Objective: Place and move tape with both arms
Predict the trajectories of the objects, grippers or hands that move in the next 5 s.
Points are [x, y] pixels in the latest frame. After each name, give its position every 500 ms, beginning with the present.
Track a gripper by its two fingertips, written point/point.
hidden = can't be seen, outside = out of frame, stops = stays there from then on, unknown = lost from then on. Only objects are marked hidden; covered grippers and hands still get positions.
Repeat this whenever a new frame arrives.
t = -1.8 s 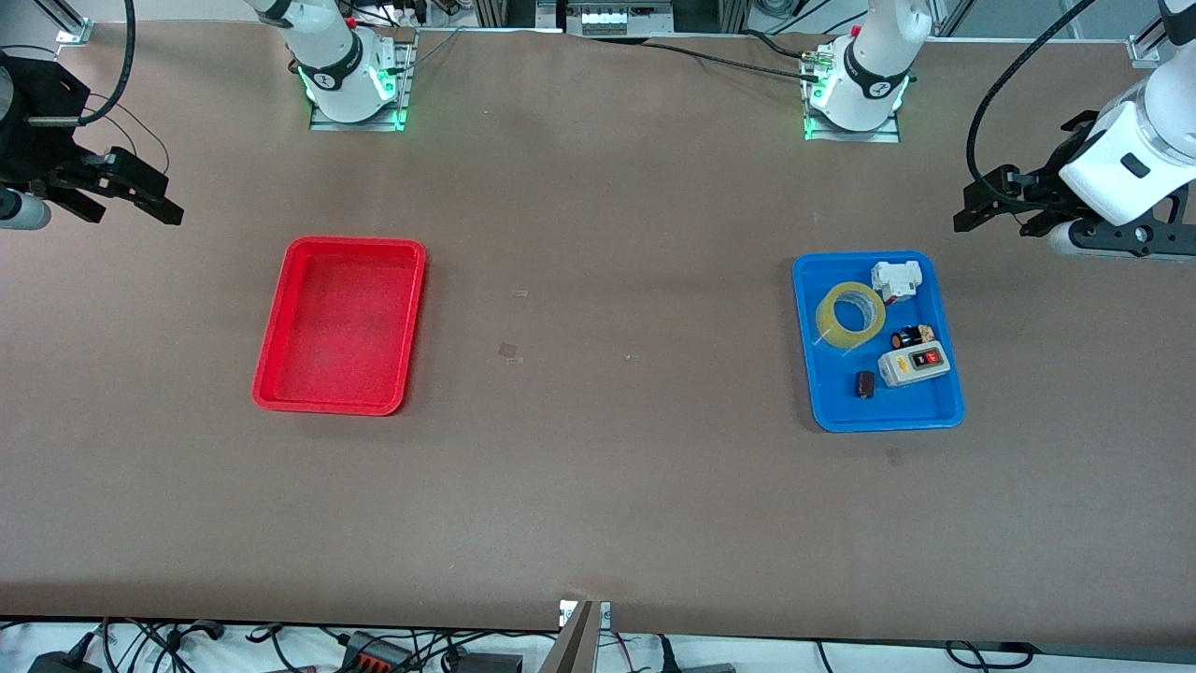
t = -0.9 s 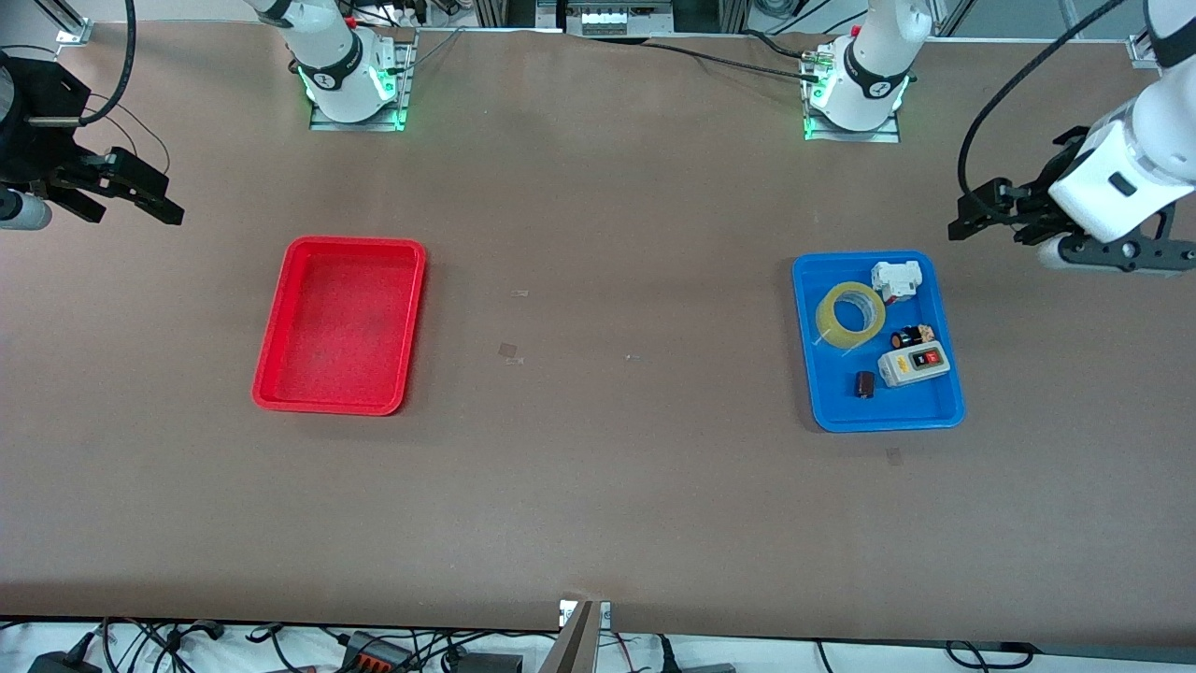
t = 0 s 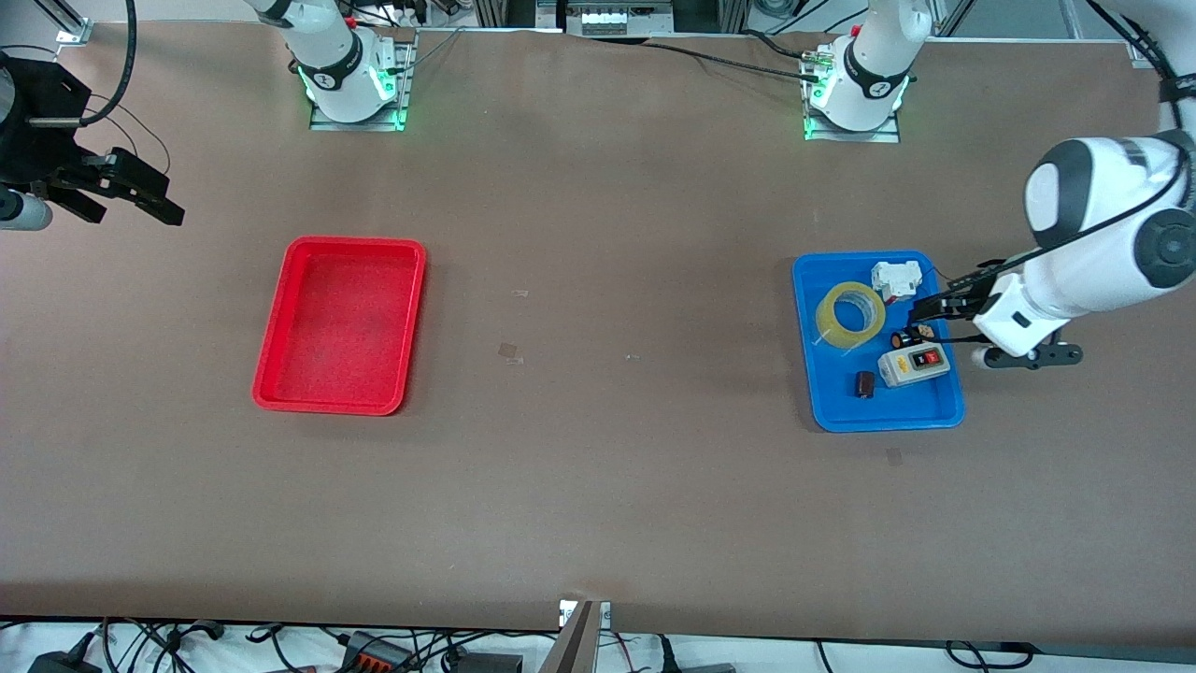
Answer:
yellow tape roll: [850, 314] [850, 314] [850, 314] [850, 314] [851, 314] [859, 310] [858, 302] [785, 284] [672, 272] [625, 288] [585, 301]
robot's left gripper: [917, 316]/[972, 313] [883, 317]/[933, 314] [866, 308]/[914, 306] [854, 308]/[900, 307] [857, 308]/[890, 308] [867, 309]/[879, 309] [889, 302]/[902, 302] [803, 277]/[817, 276] [683, 272]/[697, 271] [624, 288]/[637, 286] [600, 296]/[615, 293]

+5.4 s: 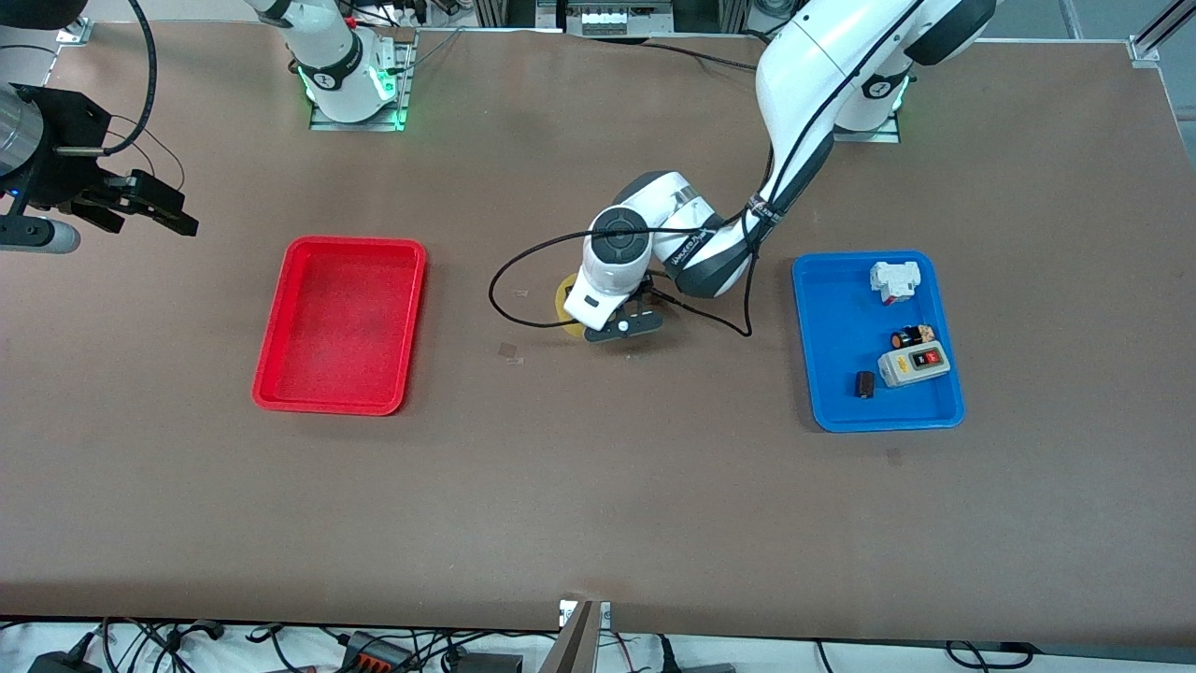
yellow tape roll: [587, 303] [587, 303] [587, 303] [587, 303] [587, 303] [587, 303] [587, 303] [587, 303] [589, 302] [544, 306] [472, 313]
robot's left gripper: [586, 304]/[623, 296] [634, 332]/[684, 314] [731, 338]/[786, 314] [866, 329]/[929, 311] [992, 279]/[1062, 273] [966, 257]/[1038, 256] [985, 254]/[1057, 251] [985, 254]/[1056, 251] [984, 255]/[1056, 255] [987, 258]/[1060, 262] [987, 259]/[1061, 264]
robot's right gripper: [110, 220]/[183, 225] [138, 222]/[210, 223] [277, 234]/[347, 230] [404, 266]/[464, 263] [488, 291]/[541, 289] [526, 301]/[575, 298] [537, 300]/[585, 296] [541, 302]/[585, 299] [557, 302]/[574, 300] [559, 309]/[570, 308] [447, 312]/[458, 314]

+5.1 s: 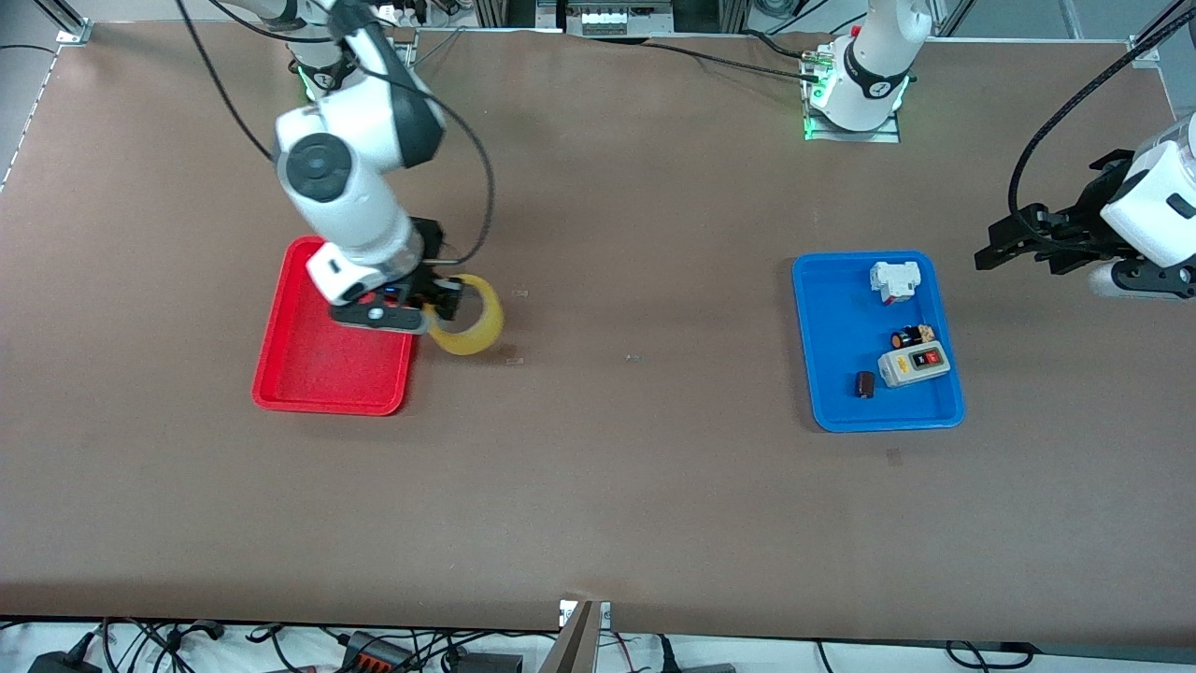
yellow tape roll: [463, 314] [376, 298] [351, 312] [337, 319] stops
robot's right gripper: [428, 311]/[439, 312] [338, 293]/[349, 295] [309, 305]/[320, 306] [298, 319]/[308, 320] [307, 317]/[317, 317] [285, 321]/[325, 320] [234, 313]/[287, 313] [124, 276]/[194, 277] [88, 234]/[164, 235] [85, 210]/[162, 211] [92, 215]/[167, 217]

